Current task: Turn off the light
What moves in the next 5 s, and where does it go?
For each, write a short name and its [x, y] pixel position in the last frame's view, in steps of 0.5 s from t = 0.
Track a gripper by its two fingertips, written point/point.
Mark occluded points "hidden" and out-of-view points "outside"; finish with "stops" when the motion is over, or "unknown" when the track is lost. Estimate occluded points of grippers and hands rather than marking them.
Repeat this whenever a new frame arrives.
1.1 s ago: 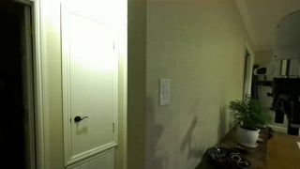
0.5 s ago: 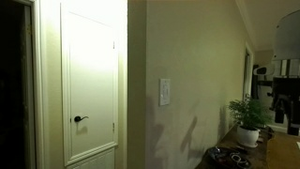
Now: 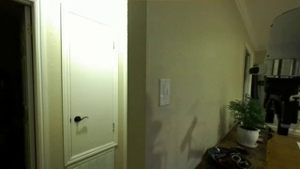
gripper: [270, 123]/[282, 134] [241, 123]/[242, 131] [215, 117]/[209, 123] [213, 116]/[207, 121] [204, 115]/[196, 120] [189, 111]/[179, 114] [176, 103]/[171, 103] [169, 97]/[169, 97] [168, 97]/[167, 96] [171, 103]/[171, 103] [193, 109]/[189, 109]

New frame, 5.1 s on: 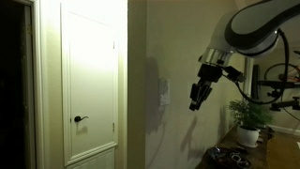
gripper: [196, 109]/[192, 110] [212, 109]/[206, 111] [203, 107]/[196, 108] [183, 107]/[179, 107] [173, 100]/[173, 100] [169, 98]/[169, 98] [167, 97]/[166, 97] [167, 99]/[167, 99] [177, 108]/[176, 108] [200, 122]/[197, 123] [233, 125]/[233, 130]

